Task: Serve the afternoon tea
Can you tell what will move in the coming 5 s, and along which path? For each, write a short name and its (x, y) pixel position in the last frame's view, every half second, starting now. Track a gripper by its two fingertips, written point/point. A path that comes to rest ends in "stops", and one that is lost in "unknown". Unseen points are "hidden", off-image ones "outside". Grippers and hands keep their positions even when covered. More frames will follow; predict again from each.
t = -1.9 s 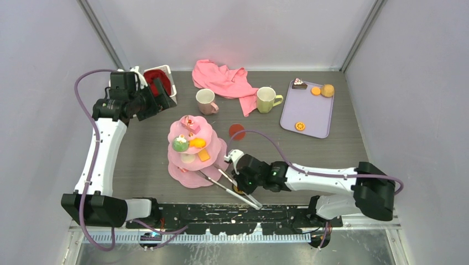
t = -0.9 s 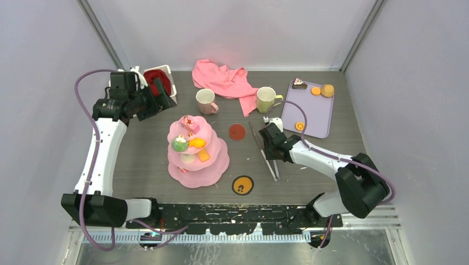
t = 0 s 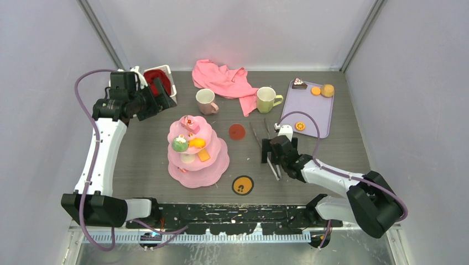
metal tongs with white handles: (268, 150) (268, 150) (266, 149) (264, 147) (271, 132) (299, 121) (304, 111) (309, 99) (311, 92) (310, 92) (309, 95)
robot's right gripper: (264, 154)/(284, 153) (261, 153)/(280, 152) (264, 155)/(274, 155) (264, 154)/(268, 154) (269, 138)/(273, 136) (299, 124)/(303, 124) (297, 125)/(304, 126) (306, 107)/(312, 110) (308, 90)/(313, 92) (307, 94)/(311, 95) (303, 104)/(307, 106)

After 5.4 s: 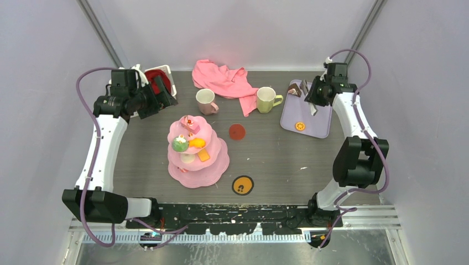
metal tongs with white handles: (309, 98) (302, 98) (307, 94) (314, 92) (311, 100) (312, 106) (306, 107) (304, 111) (302, 113) (301, 111) (303, 107)
robot's right gripper: (306, 100)/(310, 102) (293, 97)/(297, 98) (301, 99)/(306, 100) (311, 93)/(315, 95) (306, 104)/(311, 106) (308, 109)/(313, 111) (300, 112)/(308, 114) (302, 116)/(310, 117) (297, 121)/(305, 121) (297, 117)/(304, 118) (298, 115)/(305, 116)

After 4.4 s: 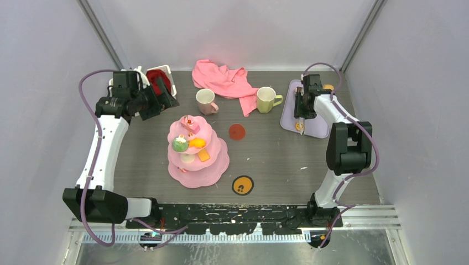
metal tongs with white handles: (301, 112) (302, 107) (304, 102) (307, 97) (291, 108) (270, 128) (264, 153) (251, 167) (237, 172) (240, 168) (255, 158)
chocolate cake slice: (299, 94) (299, 93) (300, 90) (301, 78) (273, 85) (240, 109) (232, 140) (222, 161) (210, 169) stops
robot's right gripper: (297, 117)/(304, 118) (298, 116)/(305, 117) (301, 106)/(309, 108) (304, 104)/(311, 106) (292, 112)/(299, 113) (270, 136)/(274, 134) (266, 158)/(271, 156) (254, 173)/(259, 170) (241, 175)/(245, 173) (241, 171)/(248, 167) (260, 161)/(262, 159)

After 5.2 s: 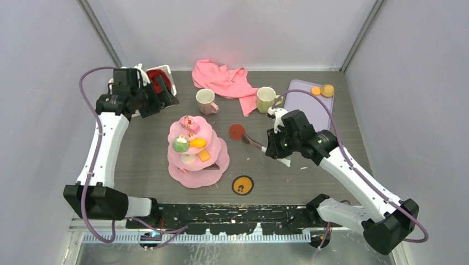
metal tongs with white handles: (266, 150) (275, 145) (278, 148) stops
robot's right gripper: (267, 153)/(271, 152) (275, 144)/(279, 143) (274, 152)/(283, 152) (279, 154)/(289, 154) (276, 153)/(291, 153) (273, 119)/(292, 119) (275, 114)/(291, 109) (275, 116)/(288, 107) (274, 109)/(283, 98) (271, 112)/(278, 102) (269, 113)/(274, 107)

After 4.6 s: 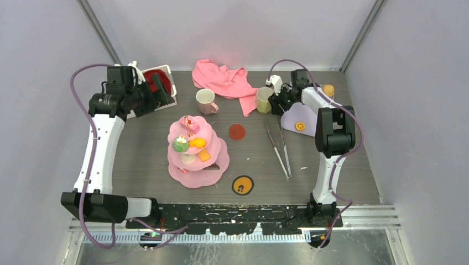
green mug: (267, 100) (265, 101) (261, 99) (255, 99) (251, 111) (245, 118) (239, 125) (237, 124) stops
robot's right gripper: (272, 113)/(277, 105) (270, 110)/(272, 107) (272, 110)/(274, 108) (256, 116)/(258, 113) (253, 123)/(256, 122) (245, 134)/(248, 132) (243, 137)/(246, 136) (240, 136)/(243, 134) (232, 129)/(245, 124) (222, 108)/(236, 102) (212, 112)/(224, 105)

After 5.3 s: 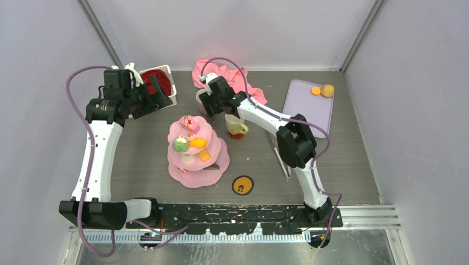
pink mug: (207, 102) (207, 101) (210, 95) (218, 88) (239, 113) (246, 150) (245, 166) (242, 179) stops
robot's right gripper: (208, 111)/(219, 104) (210, 112)/(217, 108) (213, 107)/(216, 106) (223, 84)/(226, 82) (245, 112)/(248, 110) (256, 164)/(259, 161) (251, 175)/(254, 172) (249, 187)/(252, 184) stops

